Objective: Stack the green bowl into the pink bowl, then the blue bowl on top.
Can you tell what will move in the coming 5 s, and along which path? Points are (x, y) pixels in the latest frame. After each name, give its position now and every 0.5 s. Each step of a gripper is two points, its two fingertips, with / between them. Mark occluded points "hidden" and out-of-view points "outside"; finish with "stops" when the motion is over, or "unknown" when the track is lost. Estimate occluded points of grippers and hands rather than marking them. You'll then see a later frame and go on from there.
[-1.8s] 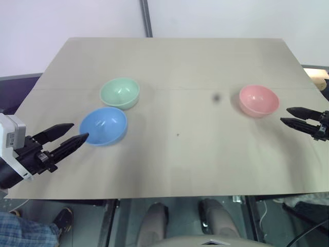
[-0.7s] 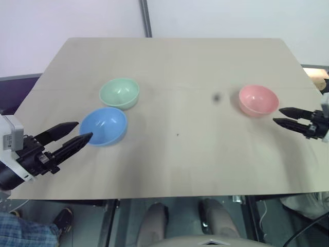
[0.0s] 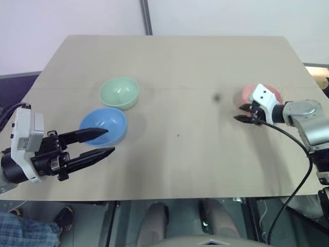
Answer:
pink bowl: (262, 100) (266, 96) (267, 96) (255, 96) (197, 117) (188, 118) stops
left gripper: (108, 131)/(115, 148) (110, 131)/(117, 149) (111, 131)/(117, 148) (111, 131)/(117, 148) (113, 126)/(119, 144) (114, 127)/(120, 144) (105, 120)/(112, 135) (95, 112)/(105, 125) (99, 100)/(108, 113) (116, 89)/(123, 103) (130, 90)/(134, 103)
right gripper: (239, 108)/(233, 117) (242, 89)/(236, 98) (250, 99)/(245, 104) (244, 108)/(241, 111) (192, 134)/(189, 137) (186, 133)/(184, 145) (203, 115)/(201, 127) (221, 96)/(218, 109) (226, 90)/(223, 103) stops

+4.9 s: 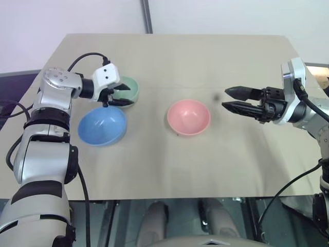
green bowl: (119, 93) (118, 92) (117, 91) (143, 93) (173, 98) (180, 107) (183, 110) (186, 113) (189, 115) stops
blue bowl: (103, 127) (101, 128) (99, 130) (99, 130) stops
left gripper: (131, 89)/(135, 102) (128, 95)/(132, 104) (126, 101)/(129, 105) (143, 107)/(145, 112) (164, 114)/(164, 120) (171, 123)/(170, 129) (148, 124)/(147, 133) (126, 126)/(124, 137) (107, 130)/(105, 144) (106, 138)/(105, 152) (109, 137)/(106, 151)
right gripper: (224, 91)/(222, 104) (223, 91)/(220, 104) (222, 91)/(219, 103) (223, 91)/(220, 105) (229, 95)/(226, 109) (247, 104)/(244, 118) (245, 106)/(243, 120) (243, 107)/(242, 122) (241, 111)/(241, 126) (238, 116)/(240, 132) (239, 117)/(240, 132)

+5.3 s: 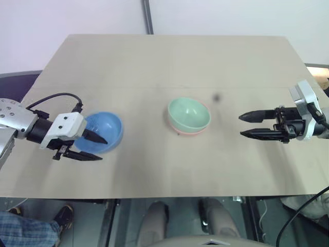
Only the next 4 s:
blue bowl: (99, 132) (103, 134) (112, 122) (127, 87) (172, 92) (184, 98) (190, 109) stops
left gripper: (108, 143)/(103, 158) (111, 148)/(108, 162) (110, 137)/(112, 142) (125, 105)/(128, 110) (166, 111)/(167, 117) (178, 112)/(176, 120) (184, 114)/(178, 127) (176, 100)/(169, 119) (113, 97)/(118, 113)
right gripper: (239, 118)/(240, 133) (239, 117)/(240, 132) (239, 116)/(240, 131) (239, 116)/(239, 130) (237, 114)/(237, 129) (236, 115)/(236, 129) (235, 114)/(235, 129) (236, 114)/(236, 129) (253, 107)/(252, 121)

